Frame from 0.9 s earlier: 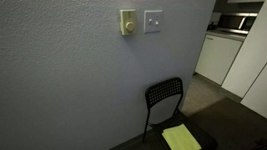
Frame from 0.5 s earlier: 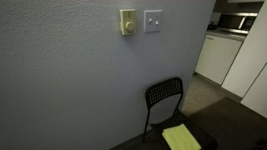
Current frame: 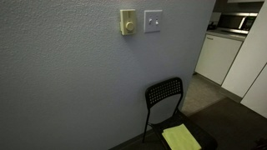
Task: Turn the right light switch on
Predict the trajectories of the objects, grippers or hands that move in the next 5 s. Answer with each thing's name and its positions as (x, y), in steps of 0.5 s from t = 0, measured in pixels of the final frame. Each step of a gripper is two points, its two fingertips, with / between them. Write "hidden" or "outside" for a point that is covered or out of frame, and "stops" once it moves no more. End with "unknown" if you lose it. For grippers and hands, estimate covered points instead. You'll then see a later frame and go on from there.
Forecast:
gripper: outside (265, 43)/outside (247, 38)/(263, 47) (243, 37)/(259, 46) (230, 33)/(244, 43) (203, 34)/(217, 42) (186, 33)/(200, 40) (174, 33)/(188, 39) (169, 34)/(182, 42) (168, 32)/(179, 42) (164, 32)/(175, 42)

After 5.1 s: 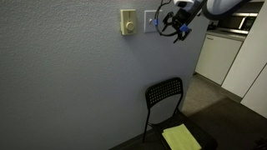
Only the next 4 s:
gripper: (163, 32)/(174, 42) (160, 32)/(170, 43) (158, 28)/(167, 40) (158, 27)/(166, 38) (158, 26)/(167, 38) (158, 22)/(167, 34) (158, 22)/(168, 34) (160, 21)/(169, 32) (168, 9)/(178, 21)

